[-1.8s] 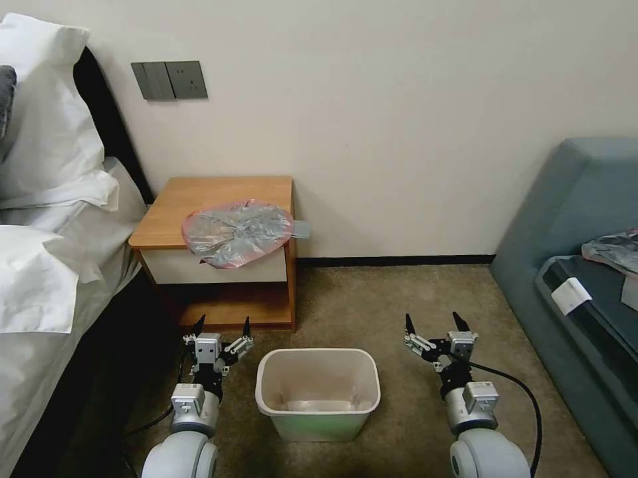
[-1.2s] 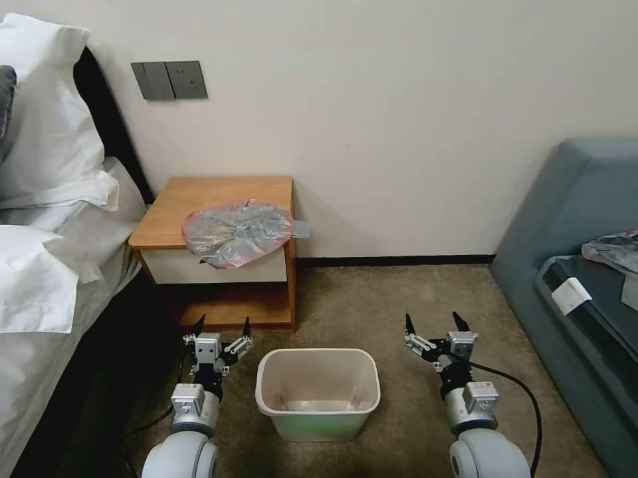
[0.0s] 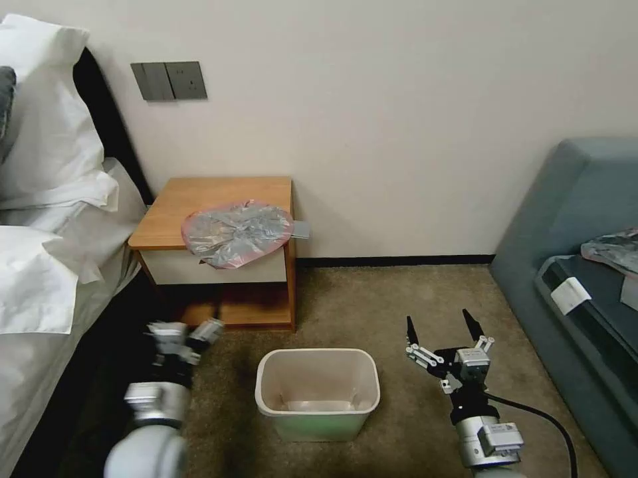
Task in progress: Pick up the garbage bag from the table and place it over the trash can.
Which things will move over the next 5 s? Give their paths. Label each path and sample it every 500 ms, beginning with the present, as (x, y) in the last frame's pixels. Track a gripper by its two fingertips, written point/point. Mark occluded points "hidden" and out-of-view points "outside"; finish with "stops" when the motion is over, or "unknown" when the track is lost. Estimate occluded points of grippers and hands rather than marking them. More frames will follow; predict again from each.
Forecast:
gray garbage bag with pink rim: (239, 234) (239, 234) (239, 234) (239, 234) (239, 234) (239, 234) (239, 234) (241, 235) (239, 241) (240, 275) (251, 335)
robot's left gripper: (168, 297)/(214, 295) (155, 297)/(203, 294) (157, 297)/(204, 293) (148, 318)/(195, 311) (148, 329)/(194, 321) (145, 337)/(193, 328) (147, 340)/(195, 329) (146, 341)/(194, 330) (148, 342)/(195, 331) (143, 335)/(190, 323) (142, 335)/(189, 324)
robot's right gripper: (463, 312)/(409, 318) (448, 316)/(400, 315) (383, 278)/(358, 266) (339, 242)/(324, 220) (317, 235)/(301, 213) (312, 238)/(296, 217) (305, 238)/(294, 225) (299, 232)/(298, 231) (298, 229)/(298, 229) (286, 242)/(286, 242) (300, 320)/(299, 320)

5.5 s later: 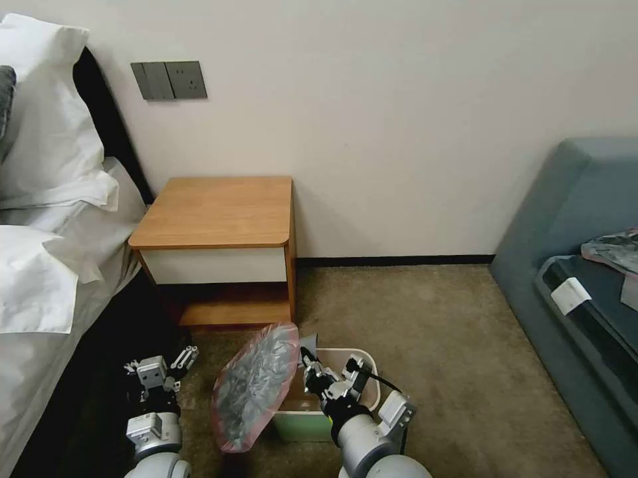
gray garbage bag with pink rim: (256, 385) (245, 391) (251, 391) (261, 389) (269, 384) (268, 384) (269, 384) (279, 383) stops
robot's left gripper: (141, 337)/(189, 325) (144, 334)/(192, 323) (143, 332)/(191, 322) (146, 323)/(193, 314) (144, 314)/(192, 305) (235, 298)/(274, 302) (225, 346)/(268, 342) (241, 371)/(281, 366) (231, 360)/(270, 350) (241, 366)/(274, 358) (250, 368)/(273, 363)
robot's right gripper: (296, 356)/(296, 356) (302, 372)/(302, 372) (316, 375)/(316, 375) (345, 373)/(327, 370) (405, 341)/(364, 334) (424, 337)/(382, 322) (423, 334)/(381, 318) (427, 334)/(385, 318) (427, 332)/(384, 316) (430, 338)/(387, 320) (432, 337)/(390, 319)

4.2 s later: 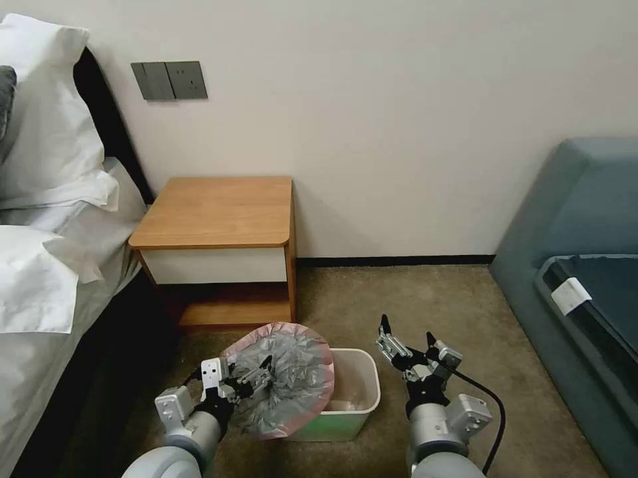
gray garbage bag with pink rim: (277, 379) (279, 383) (280, 386) (275, 379) (261, 357) (254, 346) (251, 343) (250, 342) (251, 342) (253, 343) (261, 340)
light green trash can: (318, 393) (316, 395) (315, 396) (309, 385) (296, 354) (292, 341) (293, 339) (293, 339) (294, 340) (289, 342) (291, 335)
robot's left gripper: (233, 362)/(271, 354) (243, 366)/(274, 359) (259, 369)/(273, 366) (259, 369)/(261, 369) (242, 334)/(243, 334) (228, 310)/(230, 310) (234, 307)/(236, 307) (236, 306)/(238, 306) (237, 307)/(239, 307) (234, 309)/(236, 309) (237, 304)/(239, 305)
robot's right gripper: (426, 333)/(383, 316) (431, 337)/(388, 319) (433, 337)/(390, 319) (431, 333)/(388, 316) (370, 307)/(328, 314) (313, 316)/(276, 345) (285, 315)/(251, 345) (275, 324)/(260, 336) (272, 332)/(272, 332) (275, 320)/(275, 321) (303, 298)/(303, 298)

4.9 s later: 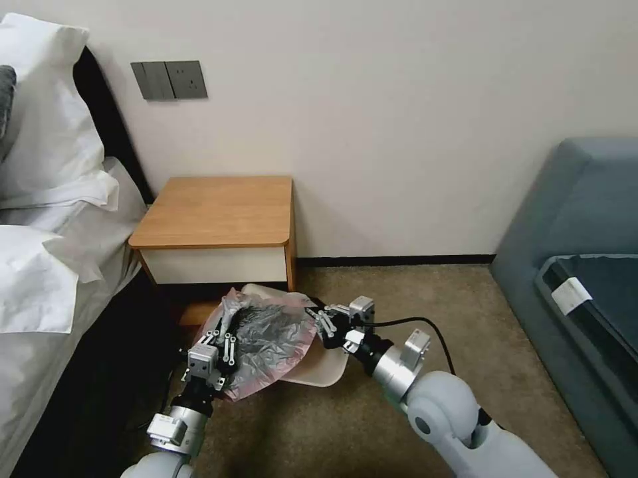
gray garbage bag with pink rim: (258, 341) (271, 338) (284, 334) (290, 330) (271, 308) (272, 313) (276, 313) (278, 313) (280, 317) stops
light green trash can: (290, 336) (293, 331) (295, 326) (290, 323) (270, 312) (271, 316) (275, 316) (276, 317) (279, 320) stops
robot's left gripper: (235, 307)/(237, 307) (241, 305)/(243, 306) (239, 301)/(241, 302) (226, 292)/(228, 292) (210, 296)/(211, 296) (213, 301)/(215, 301) (219, 299)/(220, 299) stops
robot's right gripper: (296, 300)/(295, 300) (327, 296)/(327, 296) (355, 297)/(354, 297) (368, 309)/(367, 310) (375, 308)/(358, 323) (380, 279)/(342, 293) (319, 339)/(286, 337) (322, 333)/(291, 328) (321, 325)/(292, 320) (310, 320)/(298, 318) (305, 319)/(304, 319)

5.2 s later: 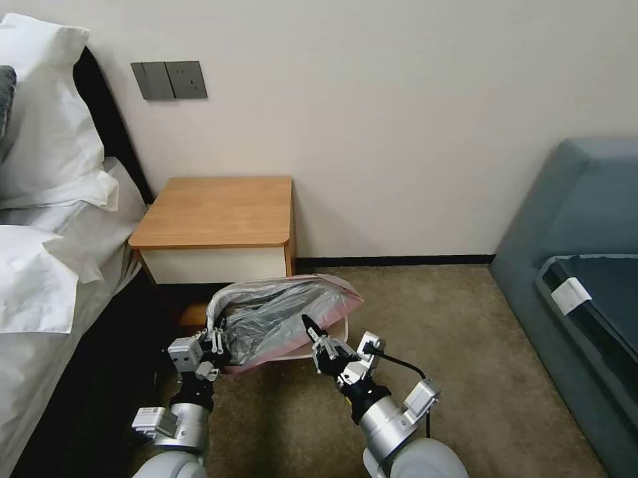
robot's right gripper: (304, 319)/(304, 319) (309, 324)/(308, 324) (317, 336)/(317, 336) (329, 342)/(329, 342) (348, 336)/(348, 336) (347, 349)/(331, 360) (384, 305)/(345, 336) (371, 297)/(337, 315) (358, 305)/(342, 310) (349, 306)/(349, 306) (350, 295)/(350, 295)

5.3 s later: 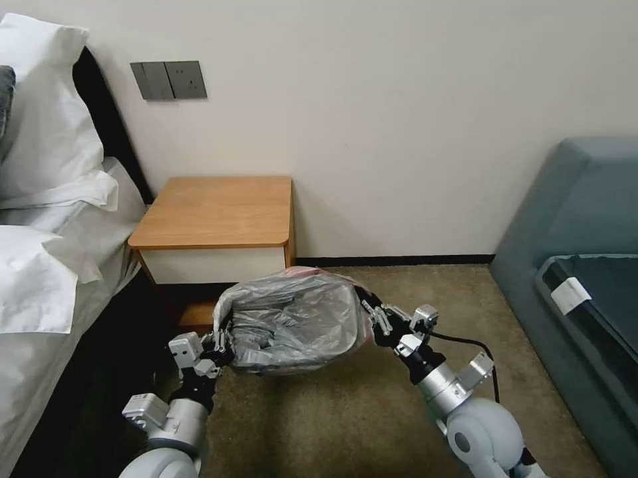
gray garbage bag with pink rim: (292, 321) (296, 315) (303, 317) (290, 303) (278, 300) (278, 319) (284, 327) (286, 331) (290, 333) stops
light green trash can: (288, 320) (296, 315) (303, 317) (289, 303) (276, 300) (278, 320) (284, 329) (286, 332) (290, 334) stops
robot's left gripper: (228, 308)/(229, 308) (236, 298)/(237, 298) (242, 297)/(244, 296) (232, 294)/(233, 294) (222, 300)/(223, 300) (225, 304)/(226, 304) (234, 307)/(235, 307) (237, 311)/(238, 311) (237, 308)/(238, 309) (253, 312)/(254, 312) (241, 310)/(242, 310)
robot's right gripper: (355, 291)/(355, 291) (360, 289)/(360, 289) (360, 295)/(360, 295) (370, 303)/(363, 306) (404, 295)/(374, 308) (376, 262)/(333, 300) (313, 300)/(302, 326) (297, 325)/(297, 325) (276, 335)/(276, 335) (278, 343)/(278, 343) (289, 330)/(289, 331)

